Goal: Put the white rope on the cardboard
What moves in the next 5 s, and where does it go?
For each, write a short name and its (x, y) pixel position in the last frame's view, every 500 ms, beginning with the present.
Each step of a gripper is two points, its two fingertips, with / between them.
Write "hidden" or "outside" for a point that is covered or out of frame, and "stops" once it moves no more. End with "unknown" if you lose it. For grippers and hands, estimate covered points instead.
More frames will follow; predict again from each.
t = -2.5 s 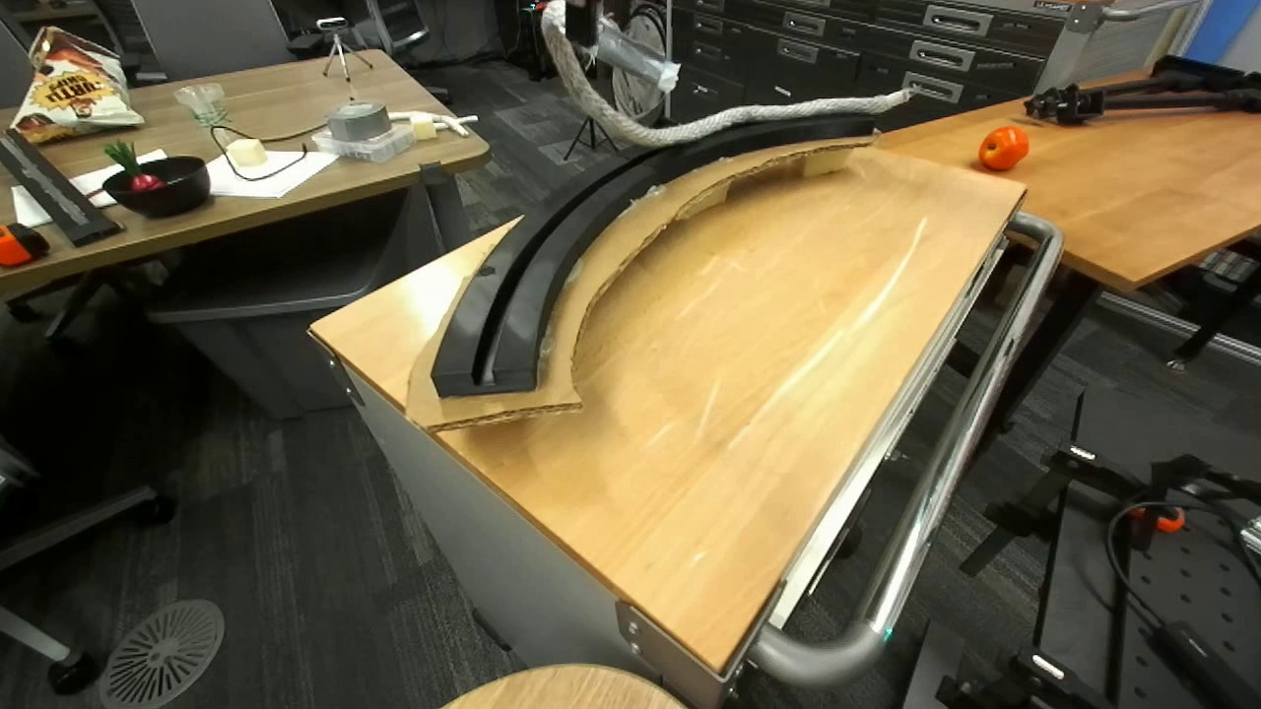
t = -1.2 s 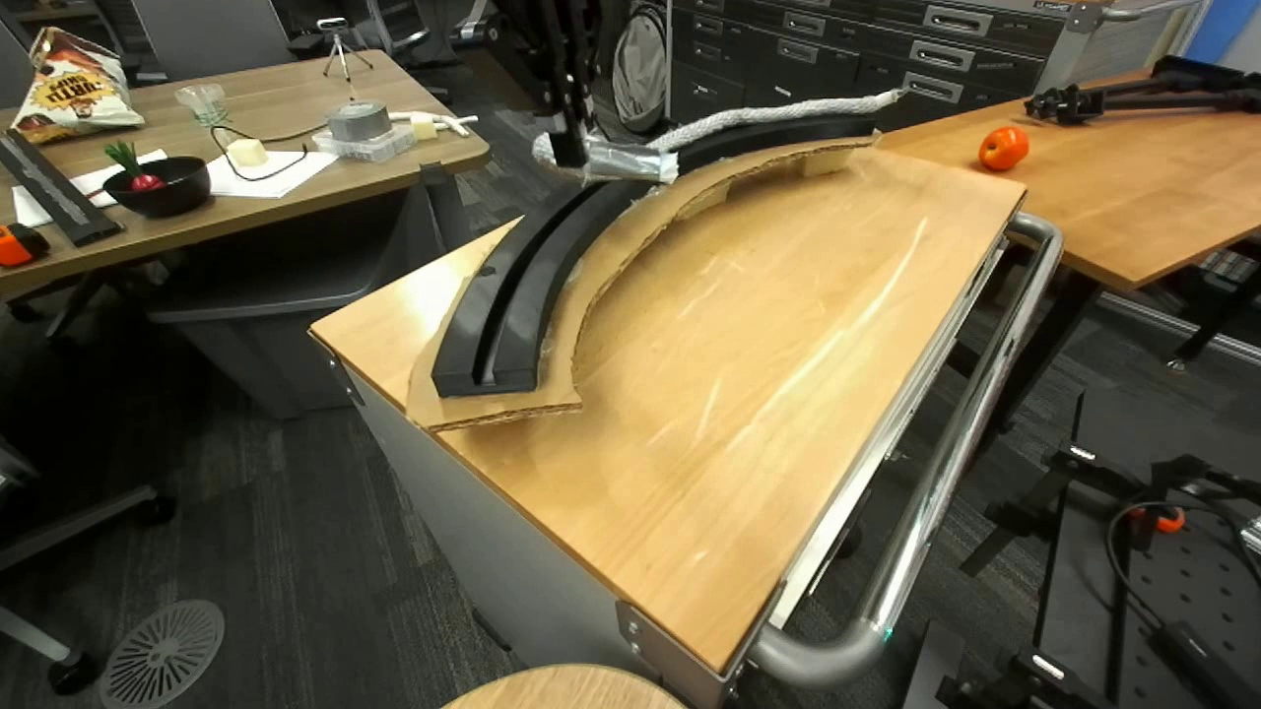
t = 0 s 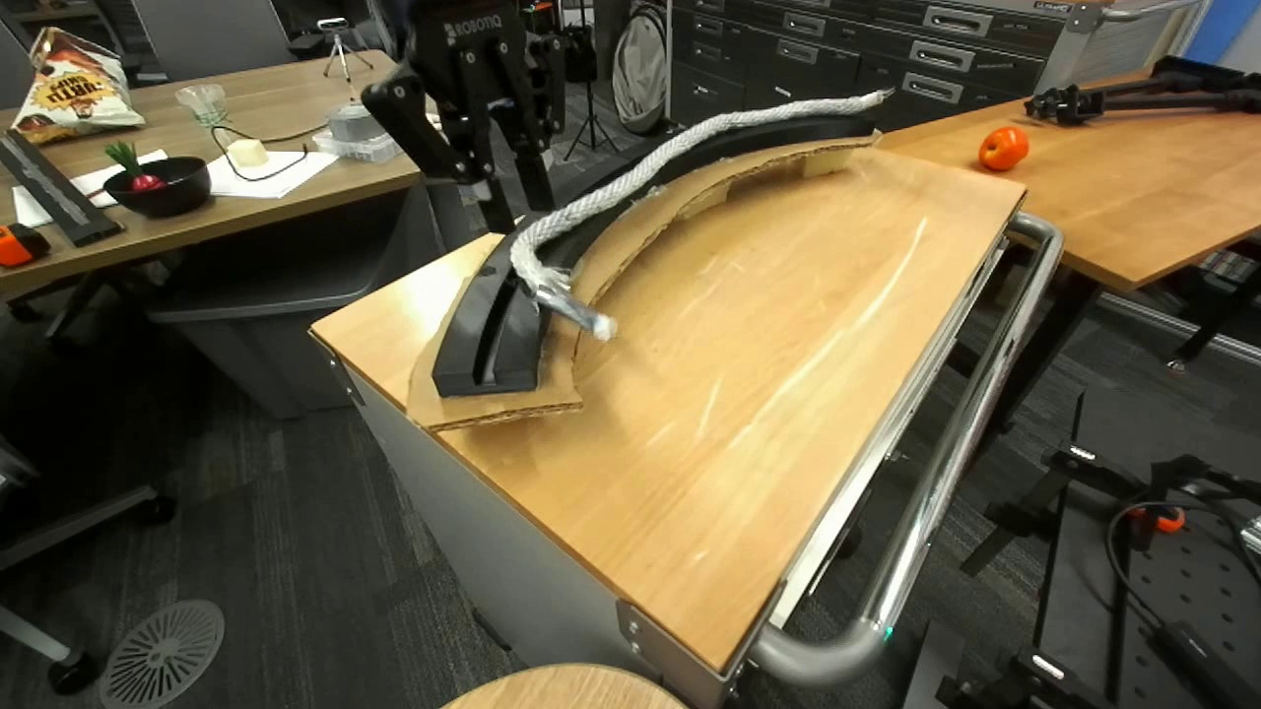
white rope: (636, 179) (636, 179) (636, 179) (636, 179) (636, 179) (638, 171) (641, 154) stops
gripper: (541, 210)/(506, 230) (534, 142)/(428, 160) (556, 137)/(453, 161) (674, 235)/(566, 274) (677, 253)/(571, 296) (621, 263)/(537, 329) (555, 278)/(503, 316) (522, 301)/(517, 304) (524, 306)/(520, 308) (531, 317)/(526, 318) (533, 321)/(529, 322)

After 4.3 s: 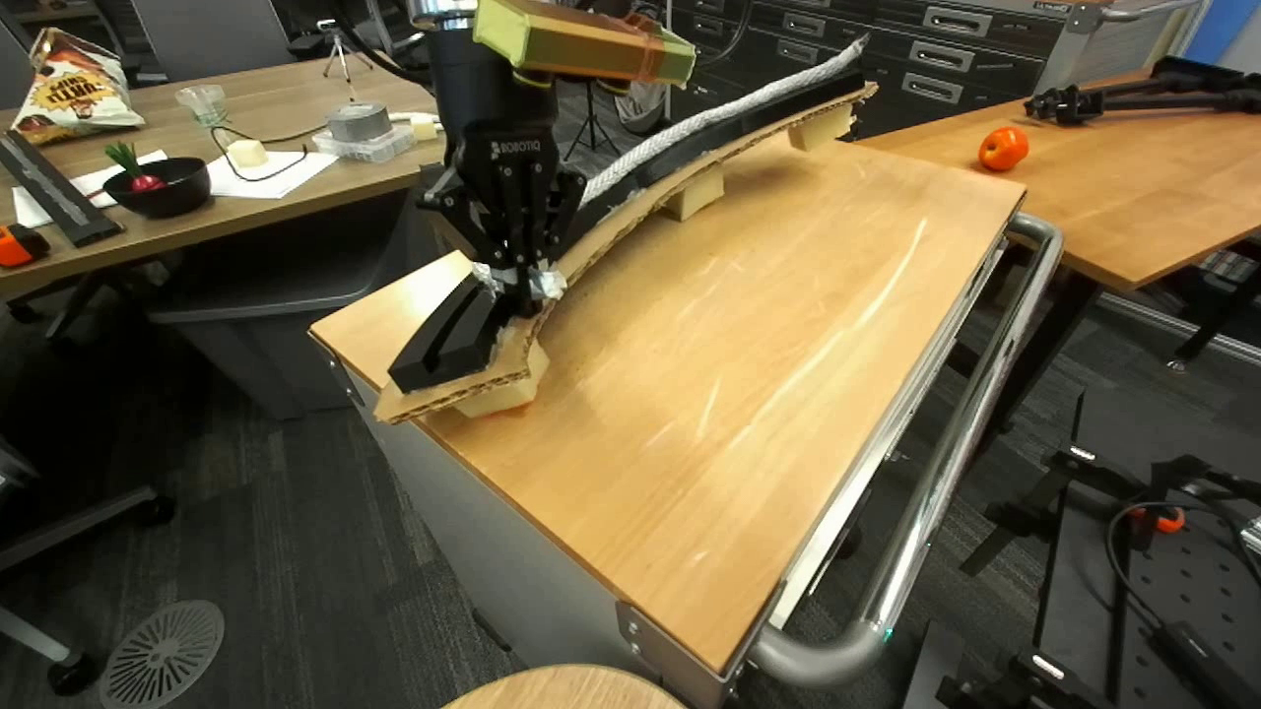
white rope: (648, 154) (648, 156) (648, 158) (644, 169) (639, 172) (634, 173) (630, 175) (627, 173) (625, 169) (625, 176) (625, 182)
curved cardboard with black track: (589, 232) (587, 236) (587, 238) (581, 250) (573, 249) stops
gripper: (527, 311)/(523, 313) (533, 320)/(528, 321) (537, 323)/(532, 324) (576, 348)/(571, 350) (571, 343)/(566, 344) (553, 340)/(548, 342) (539, 336)/(520, 342) (513, 331)/(504, 333) (497, 320)/(489, 322) (479, 307)/(471, 308) (494, 323)/(465, 329)

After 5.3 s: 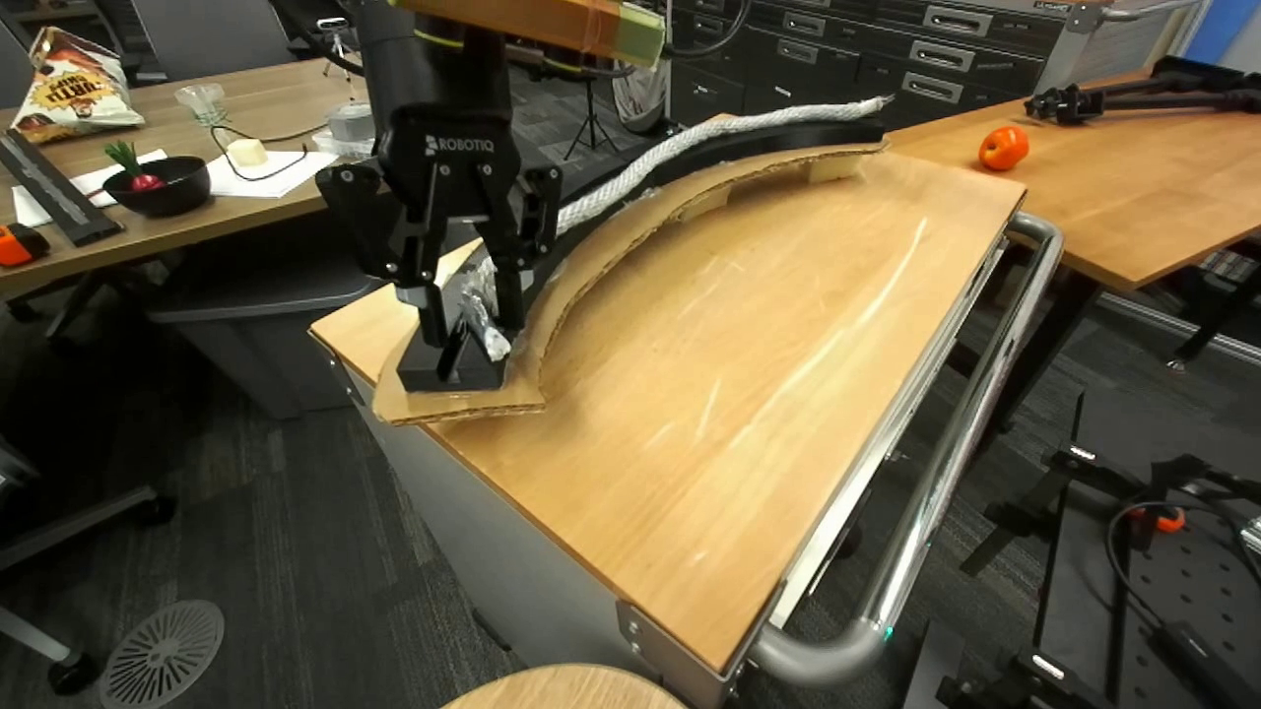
gripper: (509, 330)/(442, 345) (522, 301)/(402, 324) (523, 301)/(403, 325) (589, 190)/(448, 210) (627, 160)/(471, 179) (676, 158)/(537, 181) (789, 129)/(664, 143) (780, 137)/(657, 146) (687, 145)/(587, 123) (686, 165)/(591, 145) (673, 179)/(592, 161)

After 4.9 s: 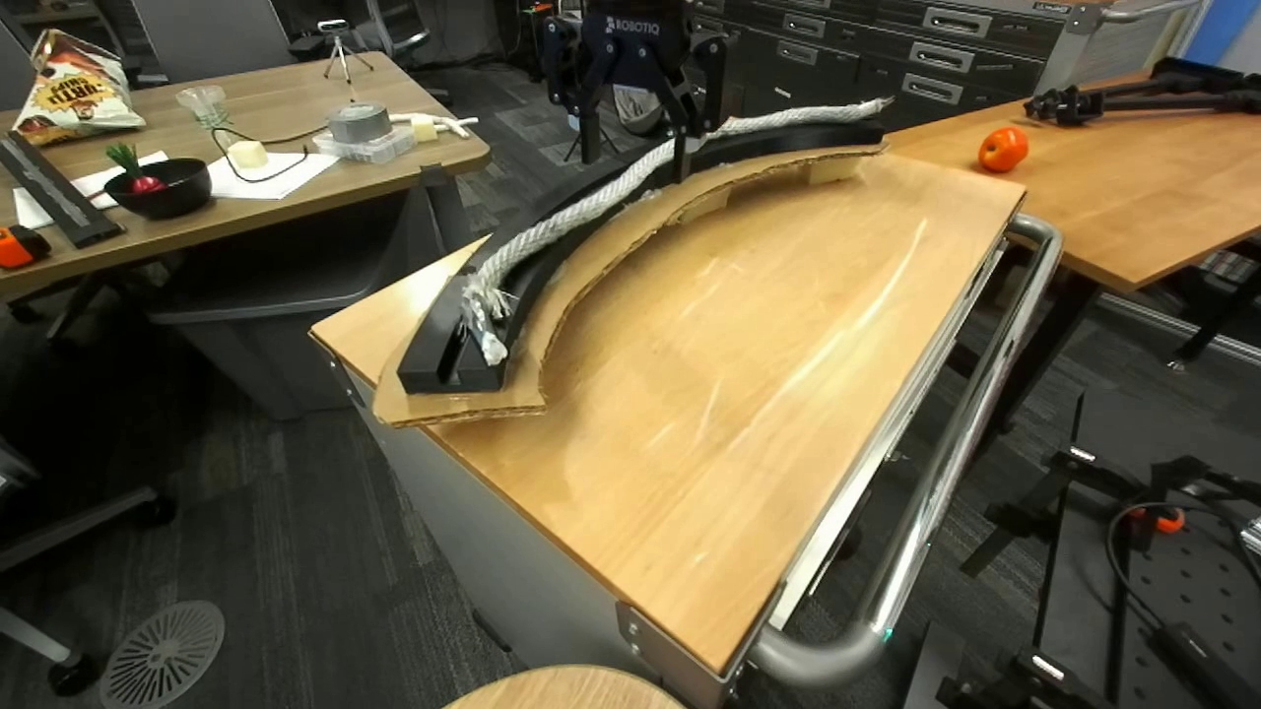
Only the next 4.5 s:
white rope: (625, 185) (625, 185) (625, 185) (625, 185) (623, 181) (614, 161) (601, 173) stops
gripper: (675, 178)/(593, 160) (660, 187)/(588, 171) (649, 195)/(580, 183) (629, 198)/(602, 193) (621, 193)/(611, 192) (609, 167)/(599, 166) (592, 189)/(582, 189) (592, 189)/(575, 189) (603, 179)/(579, 177) (655, 109)/(574, 99)

